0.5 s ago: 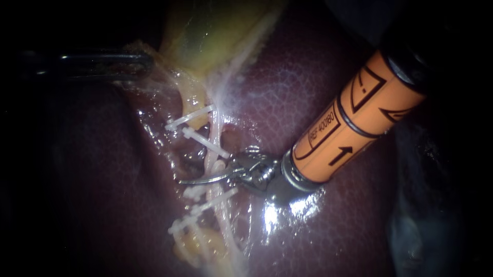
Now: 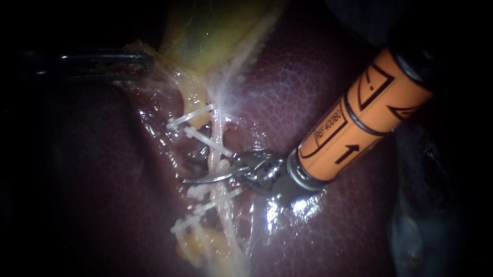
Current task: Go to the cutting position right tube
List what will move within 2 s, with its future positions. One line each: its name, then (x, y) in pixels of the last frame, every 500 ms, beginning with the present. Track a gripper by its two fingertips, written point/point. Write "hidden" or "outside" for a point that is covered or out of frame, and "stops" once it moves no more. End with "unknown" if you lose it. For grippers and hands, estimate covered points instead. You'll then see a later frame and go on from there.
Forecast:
right gripper (curved scissors): (182, 182)/(189, 164) (190, 168)/(196, 155) (187, 170)/(192, 157) (186, 180)/(181, 160) (193, 185)/(177, 165)

